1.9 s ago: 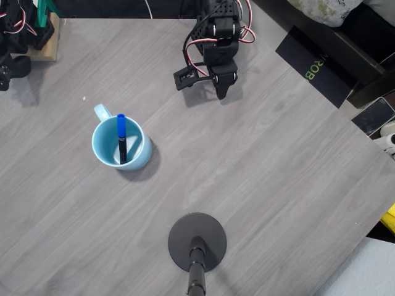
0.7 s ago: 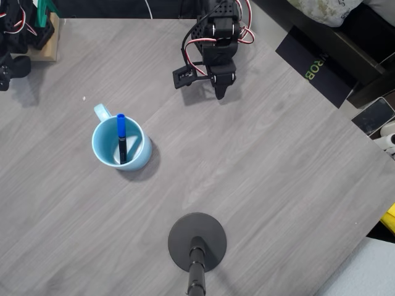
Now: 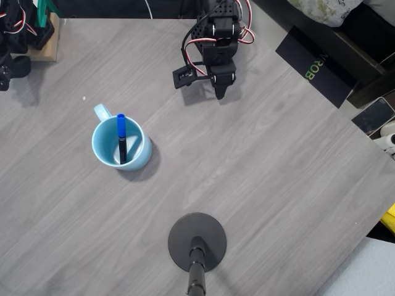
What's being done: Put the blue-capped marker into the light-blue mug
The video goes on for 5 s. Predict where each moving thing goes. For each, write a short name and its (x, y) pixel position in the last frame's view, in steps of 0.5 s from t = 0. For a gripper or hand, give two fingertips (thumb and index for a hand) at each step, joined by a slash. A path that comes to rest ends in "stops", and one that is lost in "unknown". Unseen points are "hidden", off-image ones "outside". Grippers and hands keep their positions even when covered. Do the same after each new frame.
hand on the left: outside outside outside outside outside (149, 121)/(162, 115) (191, 134)/(207, 135) (218, 143)/(235, 147) (223, 143)/(241, 147) (227, 143)/(247, 147) (198, 122)/(214, 122)
gripper: (218, 99)/(218, 99) (218, 99)/(218, 99) (218, 99)/(218, 99) (208, 99)/(208, 99) (205, 94)/(209, 96) stops

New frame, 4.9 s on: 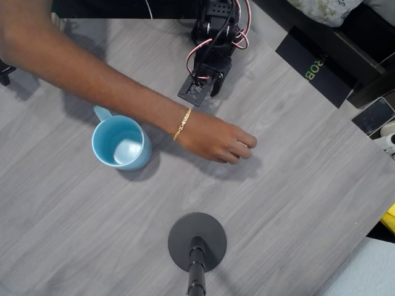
blue-capped marker: hidden (211, 146) (189, 138) (173, 132) (173, 132) (186, 145) (199, 150) (205, 147) stops
hand on the left: (238, 143)/(254, 146) (39, 36)/(52, 27) outside outside outside outside outside outside outside outside outside
hand on the right: outside outside outside outside (238, 127)/(233, 145) (211, 140)/(209, 153) (201, 146)/(198, 157) (220, 136)/(221, 152) (244, 120)/(248, 139) (269, 100)/(271, 120) (269, 100)/(271, 120)
gripper: (205, 94)/(209, 96) (205, 94)/(209, 96) (205, 94)/(209, 96) (209, 95)/(213, 96) (205, 94)/(207, 95) (205, 94)/(207, 95) (206, 94)/(208, 95) (206, 94)/(208, 95) (206, 94)/(208, 95) (187, 106)/(187, 106) (180, 117)/(202, 124)

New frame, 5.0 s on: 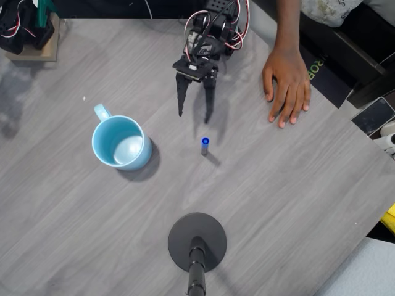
blue-capped marker: (205, 147) (205, 147) (205, 147) (205, 147) (204, 142) (204, 139) (203, 137) (201, 138) (198, 140) (198, 143) (199, 147)
gripper: (180, 117)/(202, 124) (191, 115)/(223, 121) (194, 136)/(225, 141) (196, 144)/(225, 148) (197, 155)/(222, 159) (202, 155)/(202, 155) (197, 154)/(212, 156) (193, 157)/(209, 160) (189, 161)/(205, 165) (188, 166)/(204, 169) (190, 171)/(206, 175)

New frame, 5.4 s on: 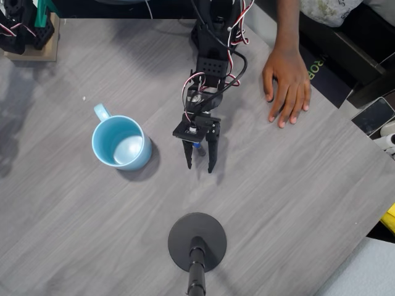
blue-capped marker: (199, 147) (200, 148) (200, 148) (201, 148) (199, 166) (197, 183) (196, 201) (198, 199) (198, 179) (198, 169) (199, 174)
hand on the right: (269, 100)/(271, 120) (269, 100)/(271, 120) (269, 100)/(271, 120) (269, 100)/(271, 120) (269, 100)/(271, 120) (269, 100)/(271, 120) (269, 100)/(271, 120) (242, 152)/(246, 164) (223, 161)/(229, 178) (231, 142)/(243, 170) (231, 142)/(243, 170)
gripper: (191, 171)/(207, 174) (193, 164)/(209, 167) (194, 171)/(211, 174) (192, 175)/(210, 179) (196, 157)/(212, 160) (197, 144)/(197, 144) (191, 150)/(198, 154) (197, 163)/(202, 168) (197, 159)/(201, 165) (199, 165)/(202, 171) (204, 172)/(207, 178)

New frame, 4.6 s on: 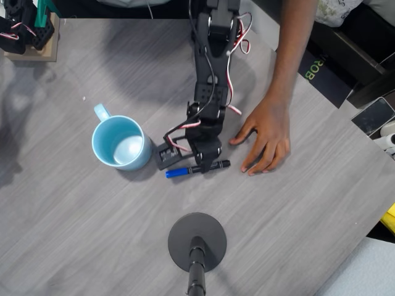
blue-capped marker: (198, 169) (199, 175) (201, 179) (198, 175) (185, 159) (156, 124) (126, 91) (113, 88) (106, 105) (100, 114) (98, 118)
gripper: (199, 167)/(202, 174) (205, 173)/(208, 180) (210, 174)/(212, 177) (211, 172)/(213, 176) (198, 159)/(201, 162) (172, 127)/(177, 129) (128, 92)/(134, 95) (113, 90)/(118, 94) (105, 112)/(110, 115) (104, 121)/(108, 125) (101, 120)/(105, 124)

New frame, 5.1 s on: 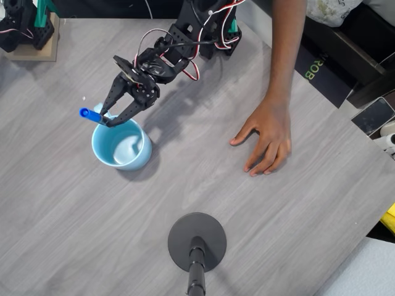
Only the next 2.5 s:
blue-capped marker: (98, 118) (120, 147) stops
gripper: (100, 120)/(106, 124) (101, 119)/(126, 141) (106, 116)/(131, 136) (167, 114)/(167, 114) (213, 122)/(213, 122) (234, 119)/(234, 119)

